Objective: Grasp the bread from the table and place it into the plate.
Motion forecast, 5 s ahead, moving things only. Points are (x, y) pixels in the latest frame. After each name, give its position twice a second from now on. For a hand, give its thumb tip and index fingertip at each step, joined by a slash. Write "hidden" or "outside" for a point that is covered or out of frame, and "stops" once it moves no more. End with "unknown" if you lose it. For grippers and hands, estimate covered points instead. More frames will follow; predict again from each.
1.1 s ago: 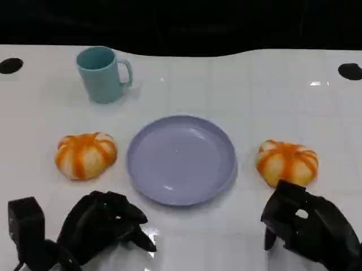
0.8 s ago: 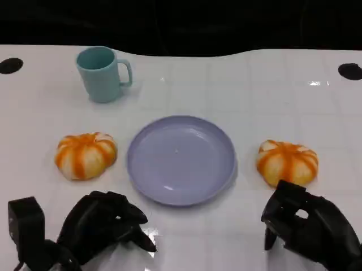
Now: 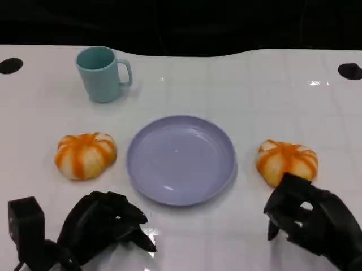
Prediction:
orange-striped bread roll: (287, 164) (287, 164) (287, 164) (287, 164) (287, 164) (287, 164) (286, 164) (284, 162) (276, 150) (246, 151) (213, 157)
right robot hand: (269, 239)/(269, 216) (274, 203)/(260, 160) (287, 198)/(273, 135) (289, 199)/(274, 134) (289, 196)/(274, 134) (286, 194)/(274, 137) (282, 192)/(274, 143) (279, 185)/(273, 148) (271, 178)/(266, 139) (245, 180)/(235, 141) (215, 184)/(202, 146)

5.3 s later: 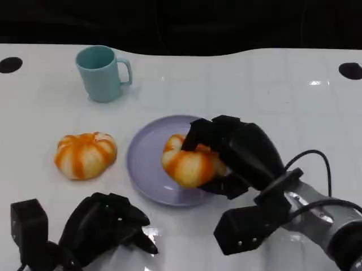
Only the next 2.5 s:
orange-striped bread roll: (193, 161) (186, 159) (173, 169) (174, 174) (176, 178) (176, 178)
right robot hand: (197, 187)/(182, 149) (189, 183)/(170, 143) (190, 176)/(171, 130) (199, 184)/(180, 139) (209, 193)/(194, 154) (225, 204)/(226, 193)

